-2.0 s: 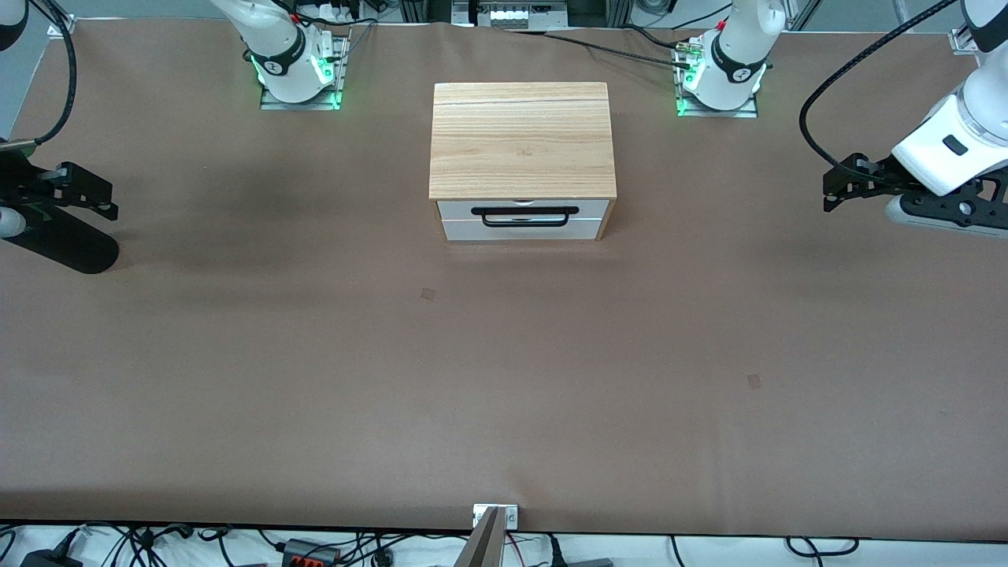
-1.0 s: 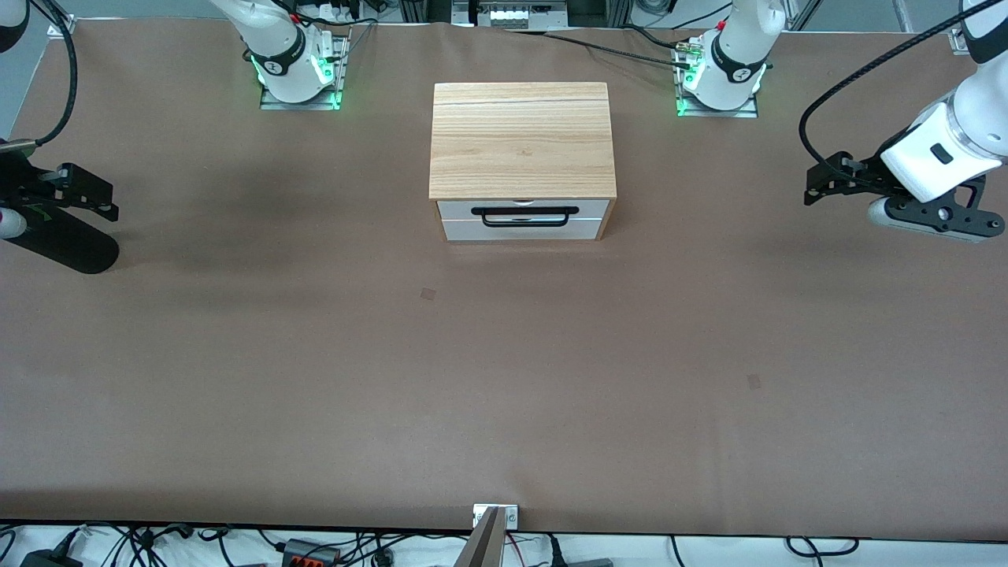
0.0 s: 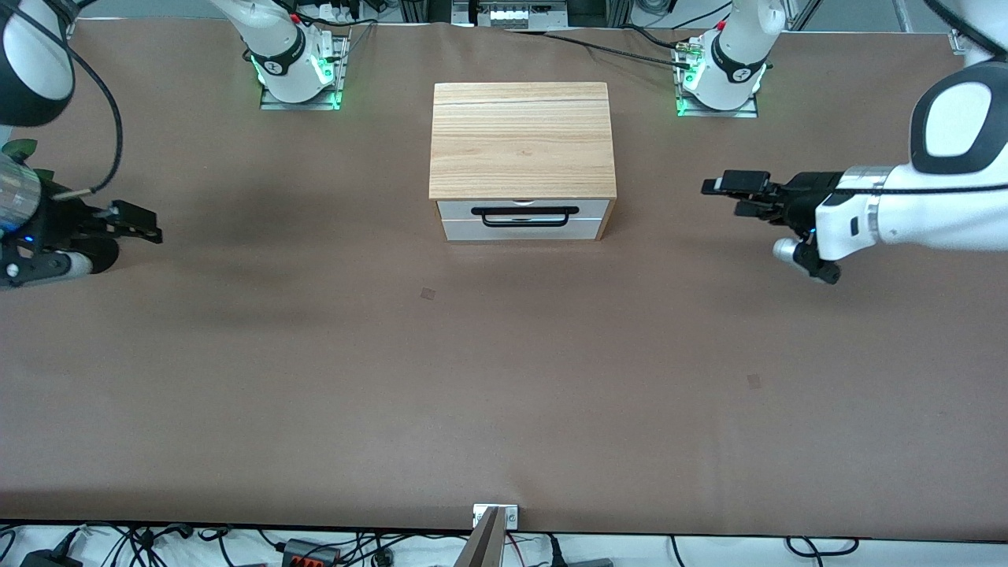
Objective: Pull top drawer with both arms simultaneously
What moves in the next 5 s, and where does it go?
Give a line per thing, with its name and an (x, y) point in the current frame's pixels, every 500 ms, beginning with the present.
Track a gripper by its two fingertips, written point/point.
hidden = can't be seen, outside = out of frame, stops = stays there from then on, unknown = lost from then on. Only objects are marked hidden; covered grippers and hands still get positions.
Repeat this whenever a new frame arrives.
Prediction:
robot's left gripper: (704, 186)/(735, 207) (661, 217)/(673, 241) (610, 224)/(611, 247) (577, 223)/(571, 244) (551, 212)/(548, 227) (552, 218)/(551, 227) stops
robot's right gripper: (97, 247)/(156, 237) (166, 276)/(219, 263) (261, 294)/(299, 282) (334, 314)/(357, 304) (401, 296)/(404, 277) (452, 267)/(443, 242) (481, 254)/(472, 229) (497, 237)/(493, 221) (497, 225)/(496, 216) stops

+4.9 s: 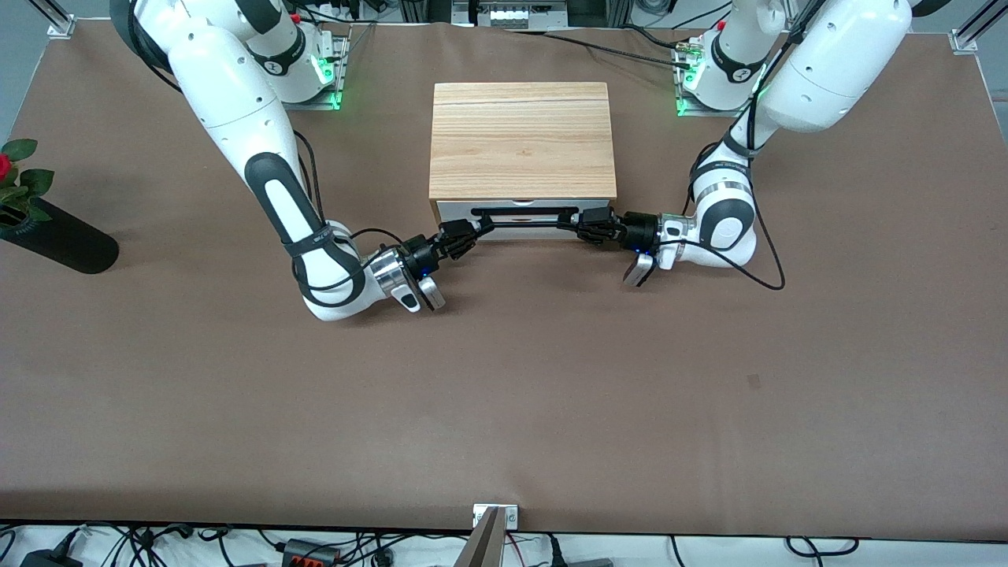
white-fronted top drawer with black handle: (523, 209) (523, 210) (523, 215) (526, 229) (528, 237) (530, 242) stops
robot's left gripper: (557, 220)/(556, 223) (557, 220)/(556, 224) (557, 227)/(556, 231) (561, 249)/(560, 253) (564, 266)/(563, 269) (566, 273)/(564, 278) (575, 268)/(569, 285) (576, 268)/(569, 286) (600, 277)/(604, 297) (643, 286)/(673, 302) (715, 278)/(763, 291)
robot's right gripper: (492, 223)/(491, 220) (492, 223)/(491, 220) (491, 230)/(491, 227) (494, 254)/(494, 250) (496, 273)/(496, 269) (498, 283)/(498, 279) (500, 292)/(500, 287) (483, 312)/(480, 296) (459, 329)/(457, 317) (413, 352)/(423, 351) (320, 361)/(346, 371)

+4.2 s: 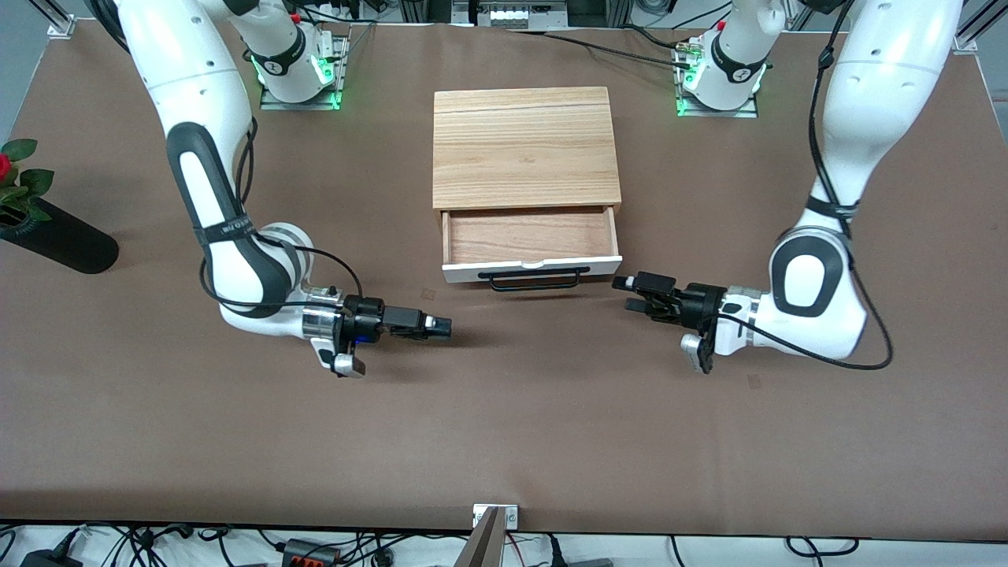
robot's left gripper: (613, 282)/(624, 302) (665, 280)/(704, 296) (727, 274)/(777, 282) (761, 237)/(819, 240) (765, 261)/(824, 264) (806, 230)/(870, 234) (821, 219)/(885, 223) stops
robot's right gripper: (450, 335)/(450, 327) (381, 354)/(396, 357) (320, 361)/(346, 371) (320, 361)/(346, 371) (311, 362)/(340, 372) (185, 345)/(214, 370) (201, 345)/(231, 370) (198, 344)/(229, 369) (152, 310)/(190, 331) (112, 298)/(161, 307) (113, 260)/(163, 264)

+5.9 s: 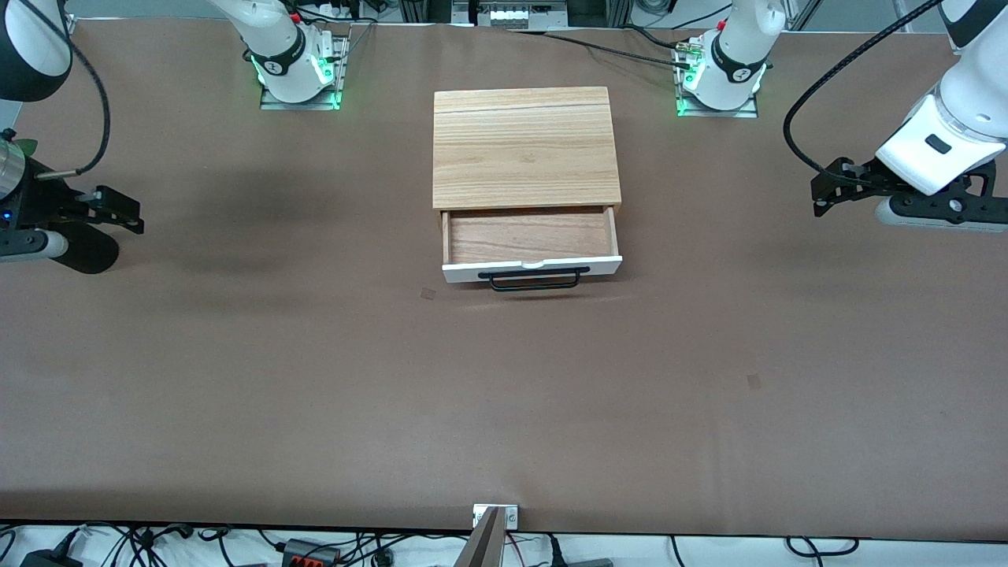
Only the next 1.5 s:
robot's right gripper: (75, 235)/(137, 228) (56, 232)/(120, 219) stops

